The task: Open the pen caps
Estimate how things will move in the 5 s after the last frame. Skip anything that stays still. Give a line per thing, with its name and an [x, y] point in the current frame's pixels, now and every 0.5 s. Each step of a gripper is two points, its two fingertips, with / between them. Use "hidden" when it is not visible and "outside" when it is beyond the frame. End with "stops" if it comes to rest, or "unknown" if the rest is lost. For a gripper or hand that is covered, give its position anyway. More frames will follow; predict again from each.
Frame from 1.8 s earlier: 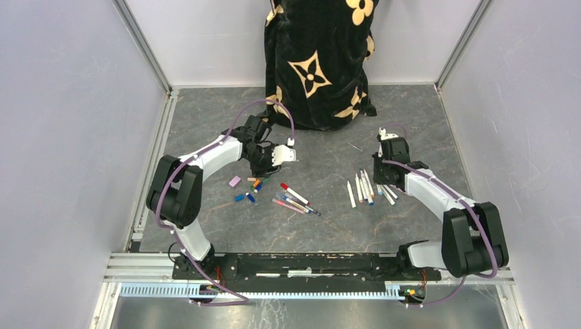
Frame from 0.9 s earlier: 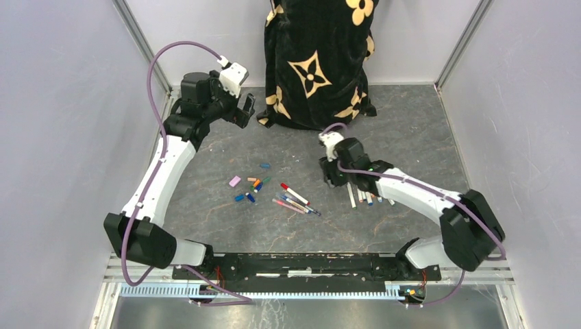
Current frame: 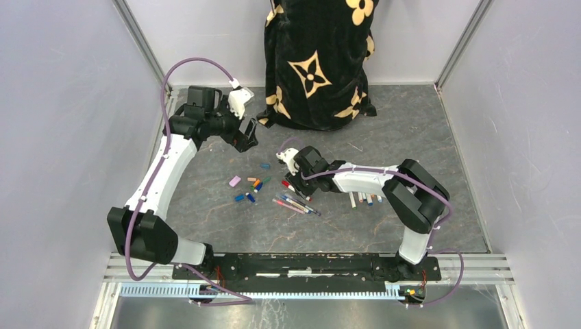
white marker with red tip: [295, 191] [304, 185] [294, 190] [288, 194] [295, 195] [302, 197] [321, 196] [339, 190] [343, 191] hidden hidden
red marker cap: [285, 184] [294, 178] [282, 183] [272, 186] hidden hidden hidden hidden [248, 171] stops
robot's left gripper: [240, 126]/[257, 142] [250, 142]/[259, 162] [269, 172]/[265, 195] [273, 185]/[271, 194] [271, 191]/[271, 192] [260, 178]/[260, 179] [253, 170]/[253, 171] [252, 166]/[254, 174] [255, 146]/[261, 165] [235, 114]/[252, 134] [233, 115]/[250, 135]
robot's right gripper: [298, 192]/[303, 186] [306, 187]/[306, 187] [291, 188]/[291, 188] [287, 192]/[287, 192] [278, 197]/[278, 195] [290, 196]/[290, 196] [324, 188]/[324, 188] [339, 187]/[340, 186] [337, 183]/[343, 181] [303, 204]/[307, 200] [303, 201]/[305, 199]

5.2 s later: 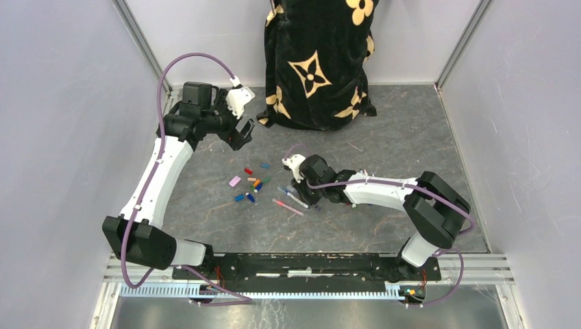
slim dark blue pen: [303, 198] [305, 197] [306, 195] [305, 192] [290, 191] [289, 192] [295, 193] [310, 202] [333, 195] [337, 200] [338, 201]
clear pen cap: [290, 189] [292, 189] [294, 186] [293, 184] [277, 183] [276, 186] [276, 187] hidden hidden hidden [259, 172]
robot's left gripper: [234, 118]/[251, 138] [235, 122]/[251, 142] [238, 127]/[253, 146] [257, 157]/[261, 178] [273, 173]/[271, 194] [273, 184]/[272, 190] [272, 186]/[271, 189] [255, 175]/[254, 177] [251, 168]/[251, 171] [251, 167]/[252, 169] [257, 165]/[258, 169]
robot's right gripper: [302, 197]/[304, 195] [303, 194]/[306, 191] [306, 193]/[306, 193] [302, 188]/[302, 188] [286, 189]/[286, 189] [284, 191]/[284, 191] [279, 191]/[280, 190] [293, 198]/[293, 198] [323, 191]/[323, 191] [332, 191]/[336, 190] [333, 187]/[337, 185]

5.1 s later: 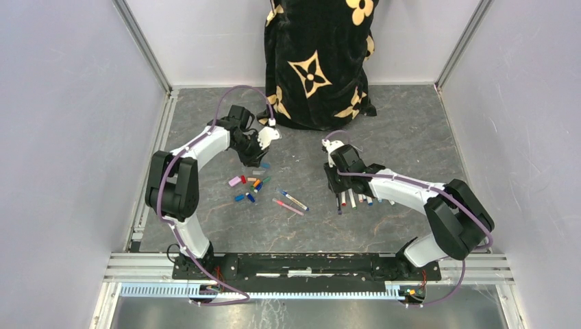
pink pen: [289, 206] [289, 206] [289, 206] [287, 208] [287, 210] [282, 214] [282, 211] [282, 208] [284, 205] [289, 203] [302, 205]
translucent pink pen cap: [277, 201] [277, 201] [277, 201] [276, 202] [275, 204] [271, 209] [270, 206] [269, 203] [272, 200] [272, 195] [258, 175]
robot's left gripper: [257, 161]/[259, 166] [241, 132]/[254, 150] [226, 118]/[243, 137] [242, 146]/[250, 166] [244, 158]/[249, 178] [244, 158]/[248, 178] [260, 167]/[257, 191] [271, 182]/[265, 204] [272, 195]/[270, 202] [273, 197]/[272, 200] [272, 194]/[271, 197]
robot's right gripper: [330, 185]/[334, 184] [295, 193]/[300, 188] [288, 210]/[292, 204] [290, 209]/[290, 209] [288, 214]/[291, 210] [288, 217]/[288, 216] [290, 206]/[290, 205] [288, 210]/[289, 209] [287, 206]/[287, 206] [278, 207]/[280, 202] [279, 201]/[280, 201]

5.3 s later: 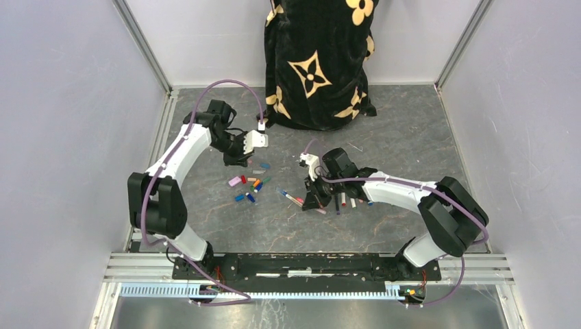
pink pen: [311, 206] [324, 197] stops
white marker with blue cap: [295, 201] [295, 201] [295, 201] [295, 201] [295, 202] [294, 202] [287, 201] [273, 197] [271, 195] stops
robot's left gripper: [248, 163]/[248, 165] [251, 158]/[252, 160] [250, 162]/[253, 167] [246, 149]/[254, 159] [221, 110]/[240, 124] [233, 134]/[245, 152] [250, 161]/[246, 189] [260, 173]/[245, 194] [262, 174]/[258, 180] stops
robot's right gripper: [303, 206]/[304, 206] [320, 193]/[320, 192] [321, 192]/[324, 191] [319, 191]/[326, 187] [292, 203]/[299, 195] [295, 202]/[295, 202] [291, 204]/[291, 204] [274, 198]/[274, 198] [270, 192]/[270, 192] [264, 189]/[267, 188] [257, 189]/[258, 188]

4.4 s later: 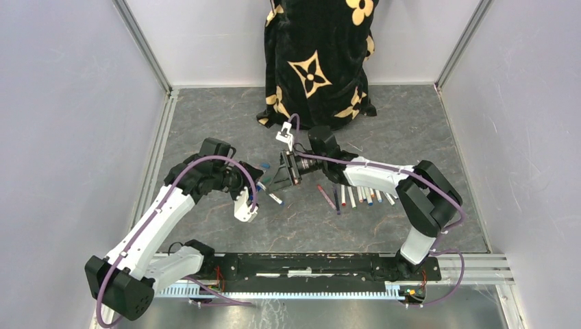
white marker with blue cap: [271, 194] [269, 193] [265, 188] [256, 178] [266, 186] [273, 196] [275, 198] [274, 194] [274, 193] [276, 190] [275, 188]
robot's left gripper: [262, 175]/[261, 176] [262, 178]/[261, 180] [254, 174]/[253, 176] [253, 175]/[252, 177] [249, 172]/[248, 174] [260, 188]/[259, 190] [262, 186]/[261, 187] [261, 183]/[260, 185] [258, 182]/[257, 183] [269, 172]/[268, 173] [267, 177]/[266, 179]
robot's right gripper: [267, 191]/[269, 190] [258, 190]/[259, 189] [252, 183]/[252, 183] [284, 194]/[284, 194] [286, 199]/[292, 194] [270, 192]/[275, 187] [262, 198]/[265, 194] [255, 197]/[258, 195] [253, 195]/[254, 195] [275, 184]/[275, 183] [278, 193]/[279, 190]

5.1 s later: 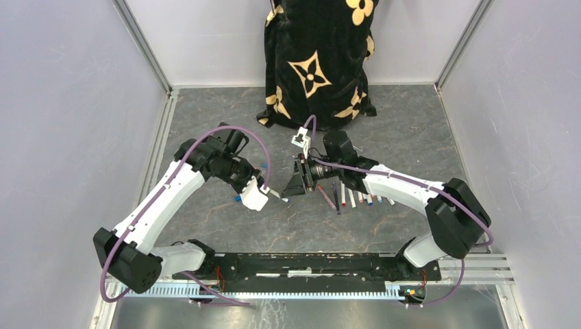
white marker with blue cap: [274, 193] [277, 196] [274, 194] [279, 196] [277, 193] [277, 192] [269, 185] [278, 185] [293, 193] [287, 190] [279, 184]
robot's left gripper: [261, 181]/[260, 182] [264, 184]/[263, 186] [267, 183]/[264, 186] [265, 174]/[258, 183] [267, 175]/[261, 182] [267, 176]/[265, 178] [260, 171]/[259, 173] [256, 165]/[255, 167] [276, 172]/[265, 188] [278, 180]/[276, 183] [269, 175]/[268, 177]
robot's right gripper: [281, 195]/[283, 191] [267, 198]/[269, 195] [263, 195]/[263, 195] [267, 197]/[267, 197] [266, 196]/[266, 195] [263, 194]/[265, 194] [254, 189]/[254, 189] [291, 210]/[291, 210] [281, 200]/[282, 200] [270, 195]/[271, 195] [262, 191]/[263, 191]

